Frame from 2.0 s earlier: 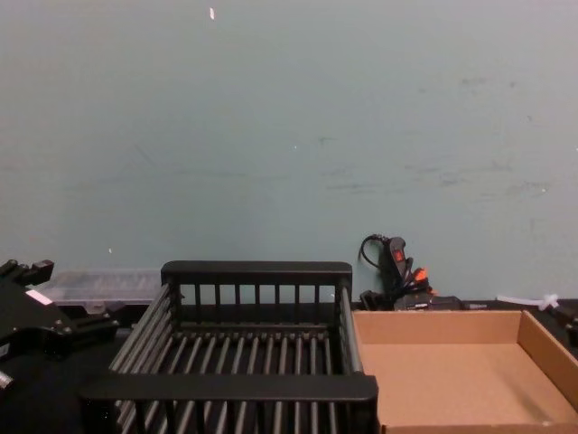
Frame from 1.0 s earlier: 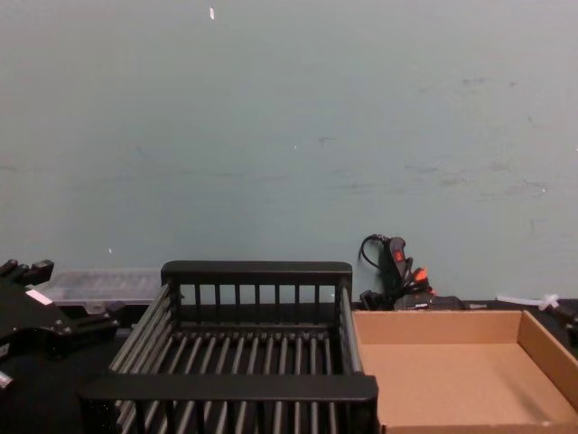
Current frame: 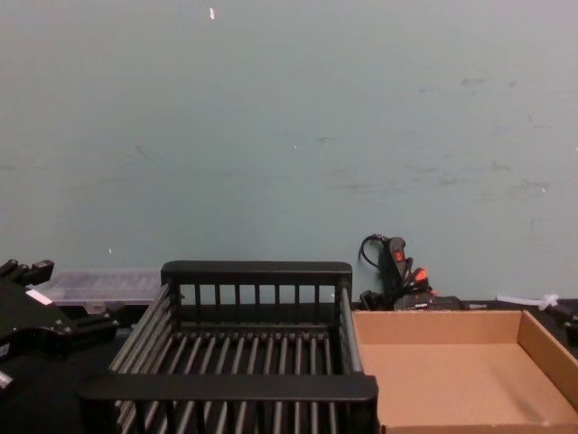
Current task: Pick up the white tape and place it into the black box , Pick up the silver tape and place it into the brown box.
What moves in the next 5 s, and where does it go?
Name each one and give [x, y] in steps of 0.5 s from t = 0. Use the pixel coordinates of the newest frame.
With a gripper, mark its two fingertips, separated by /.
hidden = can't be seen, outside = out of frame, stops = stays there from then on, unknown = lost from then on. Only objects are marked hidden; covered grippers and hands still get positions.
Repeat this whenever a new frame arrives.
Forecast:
right gripper: [552, 312]/[576, 298] [550, 350]/[576, 338] [547, 389]/[576, 377] outside outside outside outside outside outside outside outside

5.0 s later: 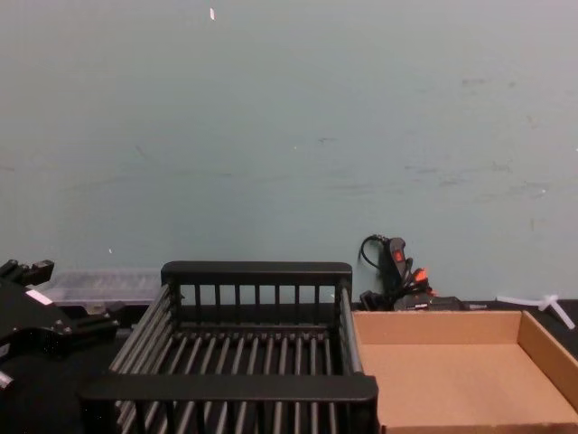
silver tape roll: hidden hidden hidden [546, 383] [528, 346] [494, 337] [468, 351] [465, 358] [467, 374] stops
right gripper: outside outside outside [554, 361]/[569, 351] [533, 326]/[549, 316] [499, 320]/[511, 310] [473, 335]/[487, 327] [470, 340]/[484, 333] [459, 344]/[492, 331] [451, 347]/[501, 327] [446, 350]/[506, 326]

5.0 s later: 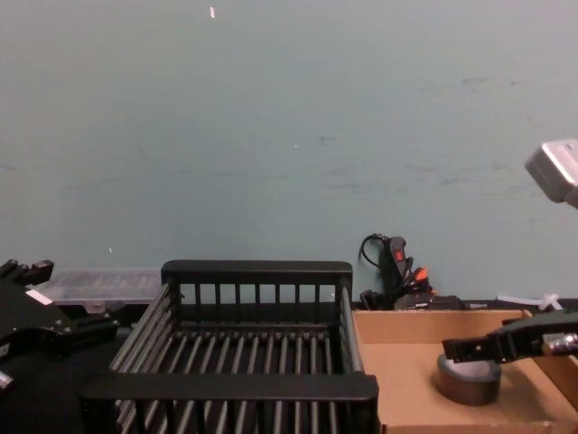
right gripper: [446, 350]/[506, 326] [450, 357]/[511, 334] [454, 380]/[517, 349] [508, 413]/[564, 398] outside outside outside outside outside outside outside

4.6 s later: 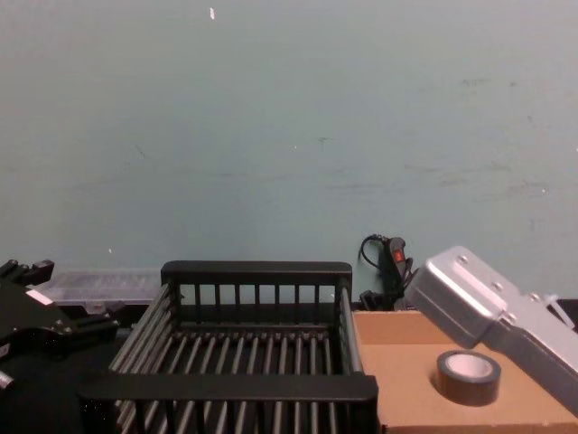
white tape roll: hidden hidden hidden hidden hidden [340, 415] [339, 331] [316, 283] [295, 300] [274, 316] [277, 333]
right gripper: outside outside outside outside outside [365, 388]/[376, 374] [357, 297]/[367, 287] [336, 257]/[347, 247] [316, 275]/[326, 267] [296, 293]/[304, 287] [290, 301]/[310, 288]

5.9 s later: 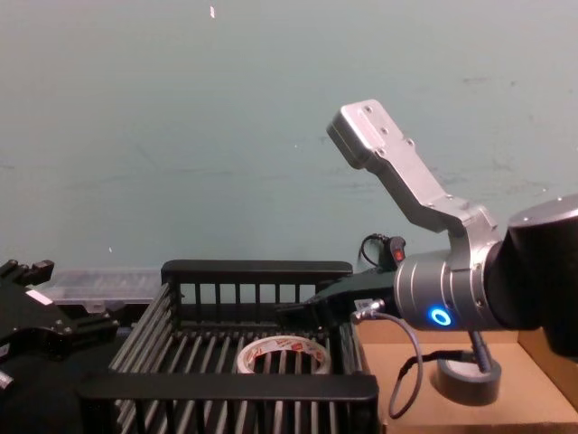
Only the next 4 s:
right gripper: [278, 316]/[320, 290] [283, 286]/[335, 259] [288, 256]/[350, 229] [372, 239]/[438, 205] [472, 277]/[543, 246] [506, 318]/[576, 292] [506, 332]/[576, 306] stops

